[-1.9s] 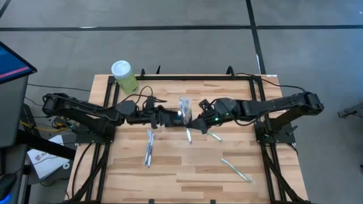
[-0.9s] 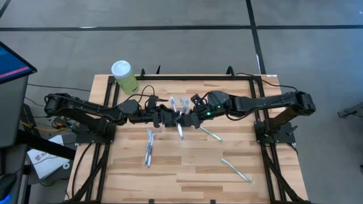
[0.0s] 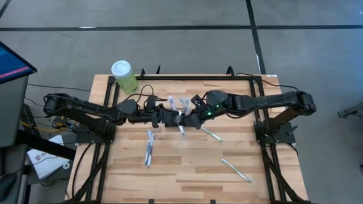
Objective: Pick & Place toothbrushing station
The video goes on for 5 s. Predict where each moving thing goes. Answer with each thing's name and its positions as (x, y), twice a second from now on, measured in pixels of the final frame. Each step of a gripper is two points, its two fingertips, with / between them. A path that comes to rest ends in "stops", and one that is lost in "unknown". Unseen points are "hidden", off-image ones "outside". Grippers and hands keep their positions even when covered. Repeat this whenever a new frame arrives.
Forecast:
white and purple toothbrush: (177, 116) (165, 104) (167, 104) (165, 107) (167, 109) (169, 111) stops
robot's left gripper: (179, 113)/(179, 113) (166, 100)/(167, 100) (168, 98)/(168, 98) (164, 102)/(165, 102) (169, 104)/(169, 104) (170, 105)/(170, 105) (171, 107)/(171, 107) (171, 108)/(171, 108) (170, 107)/(170, 107) (170, 108)/(172, 110) (170, 108)/(174, 112)
robot's right gripper: (178, 124)/(180, 121) (190, 118)/(191, 113) (194, 121)/(195, 116) stops

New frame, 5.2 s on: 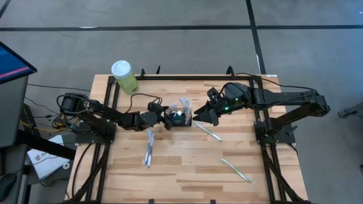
robot's left gripper: (169, 107)/(175, 113) (167, 107)/(174, 113) (161, 113)/(166, 118) (161, 136)/(163, 138) (160, 145)/(160, 145) stops
robot's right gripper: (193, 119)/(194, 114) (193, 119)/(194, 113) (194, 121)/(196, 115) (206, 128)/(208, 121) (207, 133)/(211, 125) (208, 129)/(210, 124) (215, 127)/(216, 126) (209, 135)/(210, 132) (209, 137)/(213, 130) (211, 135)/(212, 132) (211, 135)/(211, 135)

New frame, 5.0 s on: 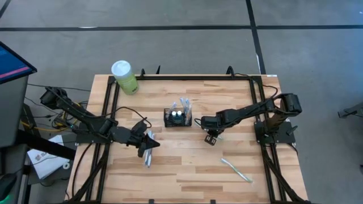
white and green toothbrush: (210, 131) (204, 134) (190, 131) (177, 122) (175, 120) (174, 119) (174, 118) (174, 118) (174, 118) (174, 118) (175, 121)
robot's left gripper: (160, 145)/(160, 145) (160, 145)/(160, 145) (161, 143)/(161, 143) (164, 134)/(164, 134) (166, 123)/(166, 123) (167, 113)/(165, 116) (168, 110)/(166, 113) (175, 111)/(173, 114) (174, 112)/(173, 112) stops
robot's right gripper: (211, 135)/(211, 135) (208, 136)/(208, 136) (195, 137)/(195, 137) (180, 127)/(180, 127) (175, 123)/(175, 123) (175, 123)/(175, 122) (175, 122)/(175, 121) (175, 122)/(175, 121) (175, 122)/(175, 121) (174, 120)/(175, 118) (175, 121)/(178, 114)

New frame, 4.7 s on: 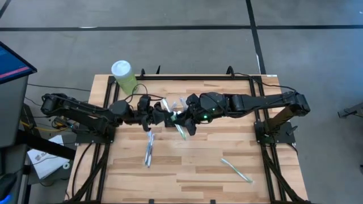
white and green toothbrush: (174, 120) (175, 122) (174, 120) (171, 117) (166, 110) (167, 112) (167, 113) (169, 115) stops
robot's left gripper: (173, 114)/(173, 114) (174, 116)/(174, 116) (173, 116)/(173, 116) (170, 110)/(170, 110) (165, 105)/(165, 105) (165, 106)/(165, 106) (169, 109)/(169, 110) (170, 111)/(170, 112) (170, 113)/(170, 114) (169, 113)/(170, 114) (169, 114)/(171, 116)
robot's right gripper: (174, 121)/(176, 117) (179, 120)/(182, 112) (186, 126)/(189, 118) stops

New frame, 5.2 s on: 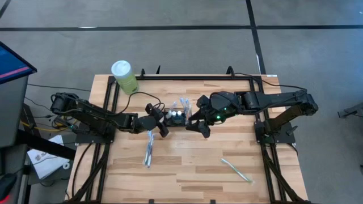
robot's left gripper: (168, 113)/(171, 117) (167, 114)/(173, 123) (162, 116)/(168, 124) (161, 131)/(164, 137) (158, 147)/(158, 147) (152, 153)/(152, 153) (150, 156)/(150, 156) (151, 147)/(151, 147) (147, 144)/(150, 145) (151, 145)/(154, 147) (150, 145)/(154, 147)
robot's right gripper: (186, 128)/(189, 120) (186, 128)/(189, 120) (186, 128)/(189, 120) (190, 136)/(193, 127) (191, 137)/(193, 129) (191, 137)/(193, 129) (192, 137)/(194, 128) stops

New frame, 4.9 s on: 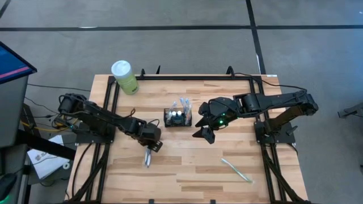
white and purple toothbrush: (150, 150) (149, 150) (148, 150) (151, 140) (154, 131) (157, 120) (160, 104) (166, 95) (170, 97) (168, 100) (170, 103)
white and blue toothbrush: (148, 147) (145, 144) (143, 141) stops
robot's left gripper: (150, 145)/(154, 147) (150, 145)/(153, 147) (152, 145)/(152, 145) (153, 144)/(153, 144) (155, 137)/(155, 137) (160, 115)/(160, 115) (162, 96)/(162, 96) (164, 94)/(164, 94) (171, 94)/(171, 94) (169, 99)/(169, 99) (168, 99)/(168, 99)

